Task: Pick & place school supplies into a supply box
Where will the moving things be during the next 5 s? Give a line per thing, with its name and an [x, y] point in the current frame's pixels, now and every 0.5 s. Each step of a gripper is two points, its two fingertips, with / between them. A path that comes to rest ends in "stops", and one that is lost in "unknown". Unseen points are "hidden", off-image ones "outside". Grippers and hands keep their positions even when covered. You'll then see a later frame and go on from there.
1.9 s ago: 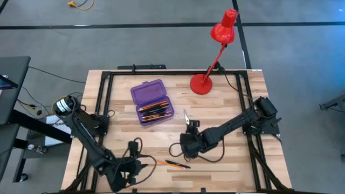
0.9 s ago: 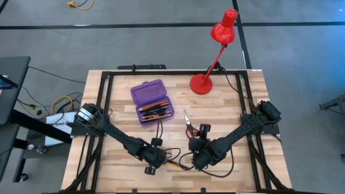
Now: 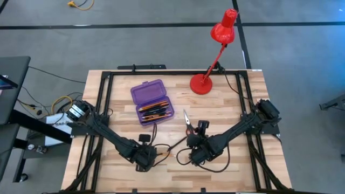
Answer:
orange pencil: [162, 154] [161, 153] [161, 153] [159, 153] [154, 149] [151, 140] [148, 130] [155, 110] [155, 109] [156, 111] [156, 112]
robot's left gripper: [150, 153]/[150, 154] [157, 148]/[156, 154] [162, 148]/[161, 154] [154, 150]/[154, 152] [146, 150]/[146, 151] [143, 145]/[143, 145] [143, 127]/[143, 127] [154, 113]/[154, 114] [153, 111]/[153, 112] [152, 110]/[152, 113] [153, 116]/[154, 122]
robot's right gripper: [193, 134]/[194, 129] [191, 133]/[192, 129] [193, 133]/[194, 129] [194, 133]/[195, 128] [194, 132]/[195, 128] [193, 129]/[194, 125] [193, 128]/[194, 124] [192, 128]/[193, 124] [192, 128]/[193, 124] [192, 128]/[193, 124] [184, 134]/[184, 130]

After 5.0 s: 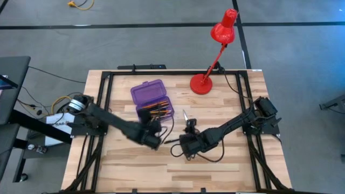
black pen: [176, 140] [176, 140] [176, 140] [176, 140] [176, 143] [176, 145] [174, 137] [171, 129] [159, 118] [153, 113] [153, 112]
robot's left gripper: [153, 116]/[154, 122] [146, 137]/[148, 143] [138, 149]/[140, 155] stops
robot's right gripper: [184, 134]/[184, 130] [174, 144]/[173, 140] [175, 142]/[174, 138] [178, 142]/[177, 138] [177, 142]/[177, 142] [179, 145]/[179, 144] [177, 130]/[177, 130] [165, 119]/[165, 119] [159, 112]/[159, 112] [157, 111]/[157, 109] [160, 114]/[160, 110]

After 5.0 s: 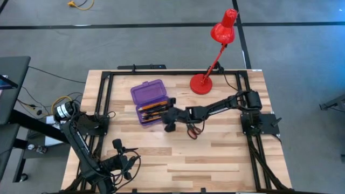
red-handled scissors: [189, 125] [189, 125] [189, 125] [189, 125] [189, 125] [188, 126] [188, 126] [188, 124] [186, 120] [176, 114] [164, 111]
robot's right gripper: [160, 114]/[160, 110] [175, 126]/[175, 122] [193, 131]/[194, 127] [193, 135]/[195, 128] [194, 134]/[197, 128] [195, 135]/[196, 131] [196, 134]/[196, 132] [197, 131]/[198, 129] [195, 127]/[196, 125] [188, 118]/[188, 116] [172, 108]/[173, 106]

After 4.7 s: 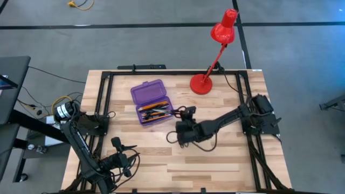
red-handled scissors: [169, 112] [160, 111] [154, 110] stops
robot's right gripper: [181, 114]/[181, 112] [167, 108]/[168, 106] [164, 110]/[164, 108] [166, 110]/[166, 108] [166, 110]/[166, 107] [165, 110]/[165, 106] [162, 111]/[161, 106] [158, 111]/[158, 107] [165, 105]/[166, 102] [166, 108]/[166, 105] [163, 109]/[163, 105]

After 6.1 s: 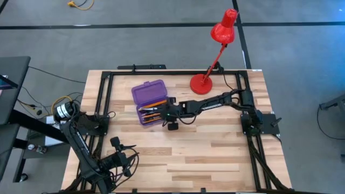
orange pencil: [157, 114] [159, 115] [161, 117] [164, 124] [167, 130] [170, 136] [172, 138] stops
black pen: [155, 113] [156, 113] [158, 115] [161, 122] [164, 128] [167, 134] [169, 137] stops
red-handled scissors: [155, 110] [158, 113] [160, 117] [164, 124] [167, 132] [170, 139] [173, 141] stops
purple supply box: [153, 103] [155, 104] [157, 106] [160, 113] [162, 120] [165, 126] [166, 128] stops
robot's left gripper: [136, 146]/[139, 152] [136, 145]/[139, 152] [136, 145]/[139, 152] [136, 145]/[139, 151] [136, 144]/[139, 150] [138, 139]/[141, 145] [135, 128]/[138, 133] [131, 120]/[134, 125] [140, 120]/[142, 125] [146, 113]/[148, 118] [143, 106]/[146, 111]
robot's right gripper: [165, 116]/[165, 112] [172, 118]/[171, 115] [172, 116]/[172, 113] [179, 120]/[179, 116] [185, 127]/[184, 124] [189, 138]/[186, 135] [184, 134]/[183, 131] [179, 144]/[179, 140] [181, 153]/[182, 149] [185, 150]/[186, 146] [187, 149]/[188, 145]

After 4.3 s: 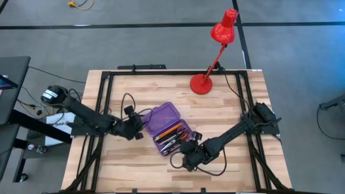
orange pencil: [172, 138] [172, 138] [173, 139] [175, 141] [176, 142] [177, 139] stops
black pen: [169, 137] [169, 137] [170, 137] [172, 139] [174, 140] [175, 138] stops
red-handled scissors: [174, 140] [174, 140] [174, 141] [177, 142] [179, 143] [180, 140] [180, 140] [180, 140] [180, 140] [181, 140] [183, 139]
robot's left gripper: [145, 116]/[147, 121] [144, 108]/[147, 112] [146, 108]/[149, 112] [148, 112]/[150, 116] [147, 116]/[149, 121] [145, 119]/[146, 124] [136, 118]/[136, 123] [143, 114]/[143, 120] [144, 118]/[144, 123] [145, 121]/[145, 126] [144, 125]/[144, 130]
robot's right gripper: [184, 151]/[185, 147] [186, 149]/[187, 146] [187, 151]/[189, 147] [189, 154]/[190, 150] [187, 150]/[188, 147] [188, 146]/[189, 143] [191, 147]/[192, 143] [191, 148]/[192, 144] [192, 147]/[193, 143] [194, 143]/[194, 140] [195, 139]/[195, 135]

